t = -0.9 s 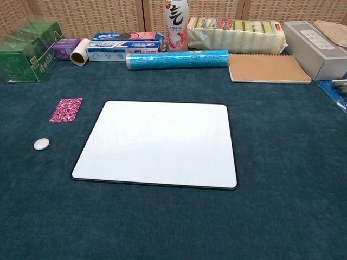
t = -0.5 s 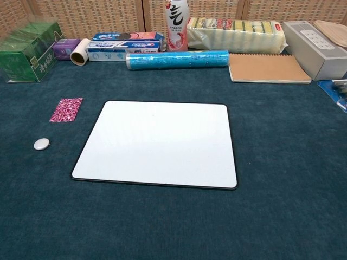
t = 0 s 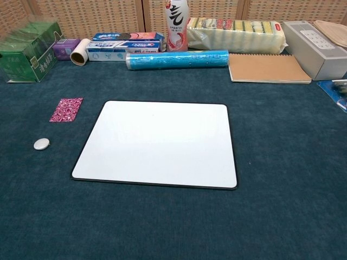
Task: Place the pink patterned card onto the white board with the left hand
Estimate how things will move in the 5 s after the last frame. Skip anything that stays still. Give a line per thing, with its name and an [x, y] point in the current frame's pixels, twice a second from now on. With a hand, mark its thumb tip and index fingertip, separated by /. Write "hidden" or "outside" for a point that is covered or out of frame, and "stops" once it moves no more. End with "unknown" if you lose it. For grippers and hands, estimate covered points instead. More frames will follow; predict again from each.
pink patterned card: [67, 110] [67, 110] [67, 110] [67, 110] [67, 110] [66, 110] [67, 108] [75, 103] [100, 103] [129, 115] [141, 125]
left robot hand: outside [57, 110]/[69, 66] [61, 114]/[71, 72] [65, 119]/[73, 83] [65, 123]/[72, 91] [65, 124]/[70, 97] [64, 121]/[68, 96] [69, 115]/[74, 90] [92, 115]/[98, 91] [124, 130]/[131, 100] [128, 132]/[140, 91]

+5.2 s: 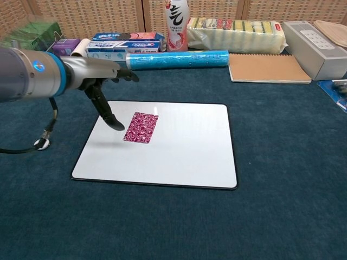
round white magnet: [42, 144] [42, 144] [42, 144] [42, 144] [42, 144] [43, 144] [69, 135] [112, 125] [129, 121] [132, 124] [133, 126]
left robot hand: [124, 129]/[138, 81] [68, 133]/[82, 98] [46, 146]/[58, 120] [44, 151]/[52, 129] [43, 151]/[45, 136] [44, 151]/[44, 137] [70, 143]/[69, 129] [114, 133]/[112, 118] [131, 128]/[128, 115] [134, 128]/[139, 96] [77, 114]/[93, 56]

